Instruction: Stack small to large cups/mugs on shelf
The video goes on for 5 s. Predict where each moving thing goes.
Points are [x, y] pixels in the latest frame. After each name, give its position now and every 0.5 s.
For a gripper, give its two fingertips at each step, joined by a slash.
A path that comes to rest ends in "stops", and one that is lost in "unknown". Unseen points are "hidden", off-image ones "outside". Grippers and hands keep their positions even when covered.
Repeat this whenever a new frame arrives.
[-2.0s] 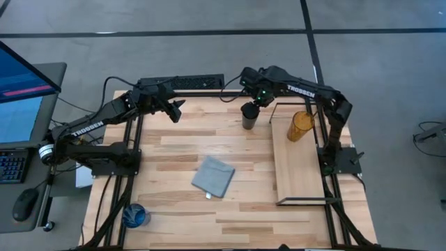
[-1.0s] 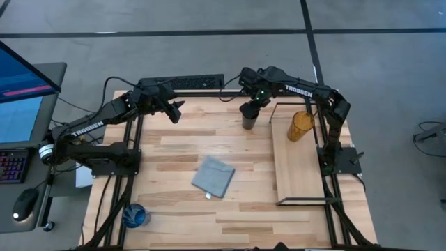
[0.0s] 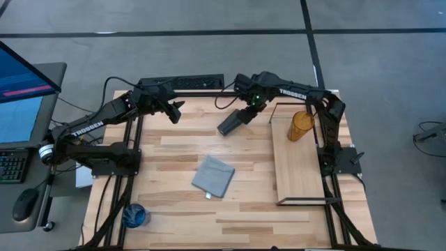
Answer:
dark grey cup: [231, 122] [223, 115] [215, 110] [214, 109] [217, 111] [224, 116] [229, 119] [233, 122] [231, 119] [224, 114] [220, 110]
robot's left gripper: [179, 95]/[184, 101] [181, 96]/[186, 102] [191, 102]/[195, 108] [189, 96]/[195, 101] [190, 107]/[196, 111] [202, 122]/[207, 125] [216, 127]/[221, 131] [217, 127]/[222, 130] [218, 128]/[222, 132] [216, 127]/[221, 130] [204, 121]/[209, 124]
robot's right gripper: [251, 116]/[255, 113] [250, 116]/[254, 113] [250, 116]/[254, 113] [250, 116]/[253, 112] [246, 113]/[249, 110] [243, 108]/[247, 104] [249, 108]/[253, 105] [252, 112]/[255, 109] [243, 114]/[246, 112] [239, 107]/[243, 105] [238, 106]/[242, 104]

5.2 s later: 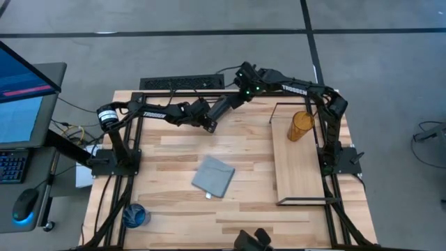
dark grey cup: [219, 109] [220, 110] [220, 111] [221, 111] [222, 111] [222, 110] [222, 111] [222, 112] [229, 110] [243, 94] [251, 93]
robot's left gripper: [206, 118]/[212, 121] [207, 119]/[212, 122] [208, 121]/[213, 123] [208, 121]/[213, 123] [208, 121]/[214, 123] [208, 121]/[214, 124] [207, 120]/[213, 122] [207, 119]/[213, 121] [209, 120]/[215, 122] [209, 112]/[214, 115] [185, 82]/[191, 87]
robot's right gripper: [233, 102]/[237, 100] [233, 107]/[237, 106] [231, 100]/[234, 98] [230, 98]/[232, 96] [232, 101]/[235, 99] [229, 105]/[232, 103] [225, 108]/[227, 107] [222, 113]/[222, 113] [226, 116]/[226, 116] [244, 97]/[244, 97] [253, 91]/[253, 91]

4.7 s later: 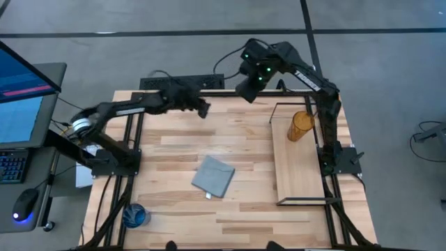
dark grey cup: [249, 86] [251, 98] [264, 118] [281, 139] [292, 150] [298, 155] stops
robot's left gripper: [206, 100]/[211, 103] [173, 81]/[178, 85] [172, 85]/[178, 90] stops
robot's right gripper: [249, 92]/[249, 92] [254, 97]/[254, 97] [258, 128]/[258, 128] [287, 151]/[287, 151] [298, 160]/[298, 160] [297, 163]/[297, 163] [295, 159]/[295, 159] [294, 160]/[294, 159] [293, 159]/[295, 158] [292, 160]/[296, 157] [292, 162]/[299, 157]

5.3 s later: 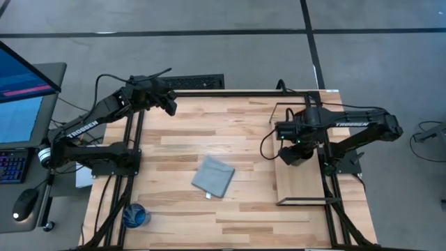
blue translucent cup: [136, 216] [136, 216] [136, 216] [136, 216] [136, 216] [136, 216] [136, 216] [136, 216] [141, 214] [148, 209] [156, 205]
robot's left gripper: [172, 88]/[178, 93] [176, 91]/[181, 96] [180, 117]/[181, 124] [164, 164]/[164, 170] [141, 197]/[142, 201] [138, 200]/[139, 203] [133, 199]/[139, 206] [127, 202]/[134, 209] [129, 205]/[135, 213] [134, 206]/[136, 208] [151, 197]/[151, 197]
robot's right gripper: [295, 159]/[302, 155] [275, 138]/[282, 134] [248, 112]/[252, 104] [254, 110]/[259, 103] [249, 116]/[253, 109] [251, 113]/[255, 106] stops

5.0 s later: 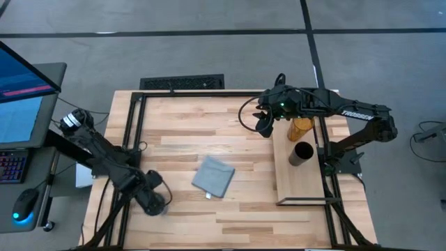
blue translucent cup: [156, 205] [183, 179] [211, 154] [226, 144] [235, 141] stops
robot's left gripper: [151, 197]/[151, 197] [174, 172]/[174, 172] [205, 144]/[205, 144] [226, 135]/[226, 135] [232, 134]/[233, 134] [234, 133]/[234, 134] [235, 134]/[235, 136] [236, 133]/[237, 136] [234, 126]/[235, 130] [209, 97]/[212, 102] [185, 108]/[188, 112]
robot's right gripper: [253, 114]/[257, 107] [254, 114]/[257, 108] [254, 116]/[257, 109] [265, 122]/[269, 116] [268, 123]/[272, 117] [268, 123]/[272, 117] [268, 123]/[272, 117] [268, 123]/[272, 117] [268, 123]/[272, 117] [263, 122]/[267, 116] [248, 126]/[252, 122]

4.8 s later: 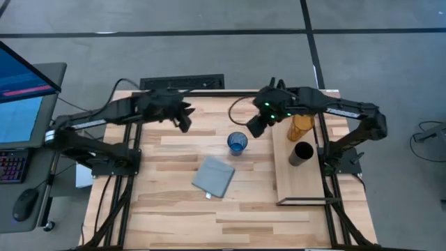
blue translucent cup: [237, 144] [237, 144] [236, 144] [229, 145] [229, 145] [233, 148] [244, 150] [262, 149] [282, 164] [297, 178] [302, 182]
robot's left gripper: [191, 104]/[194, 108] [180, 113]/[183, 116] stops
robot's right gripper: [250, 125]/[255, 121] [244, 136]/[248, 131] [242, 142]/[246, 137] [240, 141]/[244, 136] [234, 141]/[238, 137] [236, 142]/[237, 141] [244, 142]/[244, 142] [268, 138]/[268, 138] [290, 159]/[291, 159] [307, 177]/[308, 176] [312, 182]/[312, 182]

